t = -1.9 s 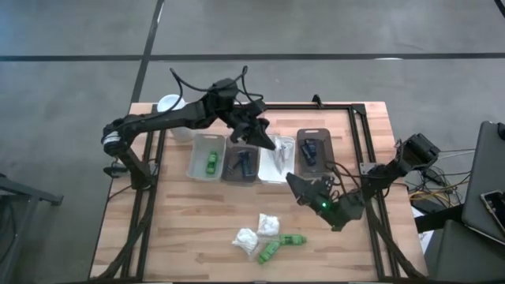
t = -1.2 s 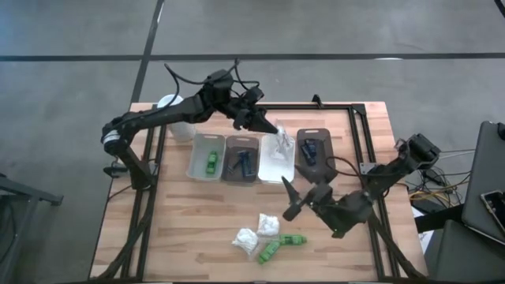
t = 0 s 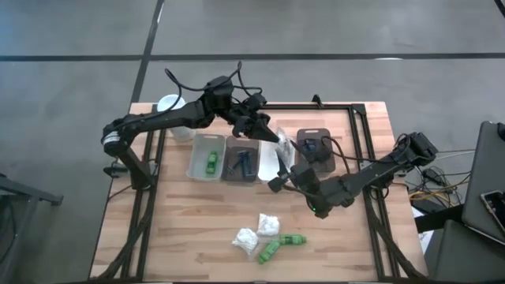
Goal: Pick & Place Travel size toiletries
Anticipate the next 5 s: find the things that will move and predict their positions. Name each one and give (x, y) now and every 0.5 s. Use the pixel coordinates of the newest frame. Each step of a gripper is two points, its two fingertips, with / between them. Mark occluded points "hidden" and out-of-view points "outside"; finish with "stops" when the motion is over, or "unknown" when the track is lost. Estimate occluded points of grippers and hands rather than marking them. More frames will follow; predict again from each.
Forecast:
white plastic packet: (285, 147) (285, 147) (286, 146) (282, 148) (276, 150) (276, 150) (277, 155) (277, 159) stops
robot's left gripper: (277, 140)/(277, 140) (279, 138)/(279, 138) (274, 137)/(270, 140) (235, 126)/(234, 135) (224, 134)/(223, 143) (219, 147)/(218, 156) (214, 153)/(213, 162) (214, 153)/(213, 162) (214, 154)/(213, 164) (215, 168)/(211, 180) (214, 196)/(209, 208)
robot's right gripper: (277, 149)/(289, 141) (282, 146)/(284, 145) (285, 148)/(287, 147) (284, 148)/(285, 147) (273, 157)/(274, 157) (278, 155)/(278, 154) (281, 159)/(281, 158) (277, 154)/(278, 148) (280, 151)/(284, 140) (286, 194)/(290, 181) (293, 235)/(296, 219)

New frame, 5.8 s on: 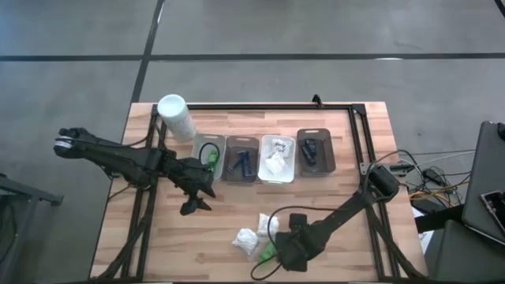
small green bottle: hidden hidden hidden hidden (271, 196) (273, 202) (273, 203) (273, 204) (255, 188) (232, 167) (209, 146)
robot's left gripper: (215, 197)/(211, 209) (215, 197)/(211, 209) (223, 187)/(218, 201) (239, 180)/(235, 193) (261, 184)/(256, 196) (271, 191)/(264, 203) (271, 195)/(266, 203) (273, 197)/(268, 205) (272, 196)/(269, 201) (262, 177)/(260, 182) (205, 142)/(209, 147)
robot's right gripper: (292, 252)/(293, 232) (294, 249)/(296, 237) (291, 234)/(292, 227) (272, 206)/(274, 201) (272, 206)/(274, 201) (274, 210)/(275, 205) (275, 211)/(276, 206) (274, 211)/(276, 206) (274, 211)/(276, 205) (278, 205)/(282, 193) (288, 183)/(298, 170)

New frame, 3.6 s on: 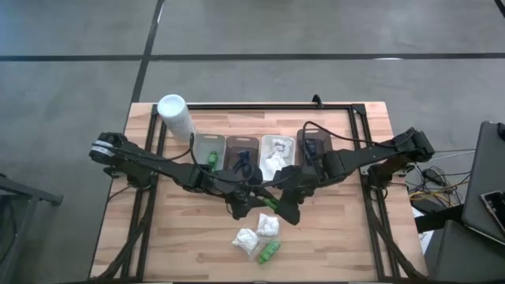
small green bottle: (273, 204) (250, 184) (227, 163) (204, 142) (202, 151) (200, 161) stops
robot's left gripper: (273, 198)/(269, 204) (271, 193)/(268, 197) (254, 170)/(253, 175) (198, 143)/(203, 147) (200, 158)/(205, 159) (199, 159)/(209, 160) (223, 193)/(221, 206) (237, 219)/(230, 230) (244, 241)/(238, 250) (229, 227)/(226, 238) (210, 213)/(208, 225)
robot's right gripper: (275, 212)/(276, 206) (274, 211)/(276, 203) (281, 201)/(286, 189) (287, 181)/(298, 169) (285, 181)/(297, 167) (286, 181)/(297, 169) (291, 198)/(302, 184) (297, 208)/(308, 196) (291, 231)/(302, 218) (290, 261)/(290, 242) (279, 264)/(270, 247)

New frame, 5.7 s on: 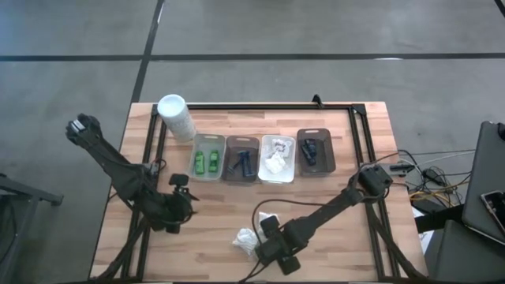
small green bottle: hidden hidden hidden (266, 232) (260, 218) (256, 210) (256, 210) (256, 211) (256, 212) (258, 209) (250, 195)
robot's left gripper: (199, 201)/(197, 213) (199, 196)/(198, 208) (200, 198)/(200, 210) (208, 195)/(207, 207) (230, 196)/(228, 205) (245, 201)/(241, 209) (250, 203)/(245, 212) (255, 202)/(251, 210) (256, 206)/(253, 211) (255, 203)/(252, 206) (245, 187)/(243, 191)
robot's right gripper: (277, 256)/(271, 241) (277, 258)/(271, 242) (279, 257)/(277, 249) (276, 240)/(277, 231) (263, 220)/(265, 213) (263, 221)/(266, 214) (263, 222)/(266, 215) (262, 222)/(265, 215) (262, 222)/(265, 215) (260, 222)/(265, 212) (264, 216)/(271, 200)

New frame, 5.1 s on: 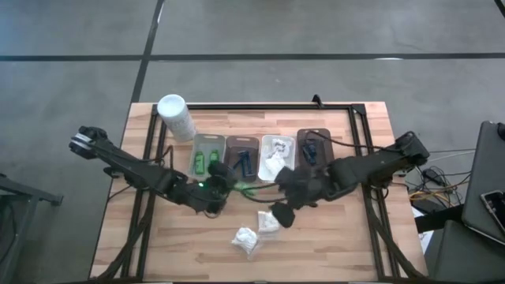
small green bottle: (245, 190) (208, 162) (208, 158) (209, 154) (210, 152) hidden hidden (211, 151) stops
white plastic packet: (246, 241) (246, 241) (246, 241) (246, 241) (246, 241) (246, 241) (246, 241) (246, 241) (244, 241) (237, 248) (235, 250)
robot's left gripper: (239, 182)/(237, 187) (190, 159)/(188, 164) (201, 152)/(199, 156) (205, 146)/(202, 152) (208, 131)/(204, 142) (206, 155)/(203, 161) (227, 188)/(223, 194) (248, 224)/(238, 236) (246, 228)/(240, 239) (234, 240)/(232, 244) (237, 235)/(235, 240)
robot's right gripper: (268, 209)/(277, 193) (280, 189)/(292, 174) (281, 192)/(293, 179) (281, 194)/(293, 179) (282, 196)/(293, 182) (283, 198)/(295, 182) (287, 201)/(298, 187) (294, 213)/(306, 197) (296, 221)/(308, 205) stops

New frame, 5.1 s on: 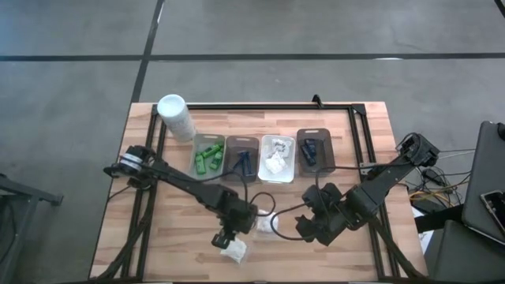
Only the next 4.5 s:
white plastic packet: (235, 250) (234, 249) (236, 242) (252, 220) (261, 197) (270, 175) (272, 170) (273, 169) (274, 168) (274, 154)
robot's left gripper: (238, 234)/(234, 241) (234, 234)/(229, 244) (230, 239)/(230, 240) (244, 210)/(244, 210) (254, 177)/(254, 177) (260, 177)/(260, 177) (260, 176)/(260, 177) (258, 177)/(259, 181) (253, 173)/(257, 187) (231, 170)/(235, 186)
robot's right gripper: (296, 219)/(308, 203) (296, 219)/(308, 204) (295, 219)/(307, 205) (288, 218)/(301, 206) (275, 201)/(289, 189) (269, 189)/(283, 175) (265, 188)/(277, 175) (268, 184)/(272, 179) (272, 179)/(274, 178) (277, 164)/(278, 163)

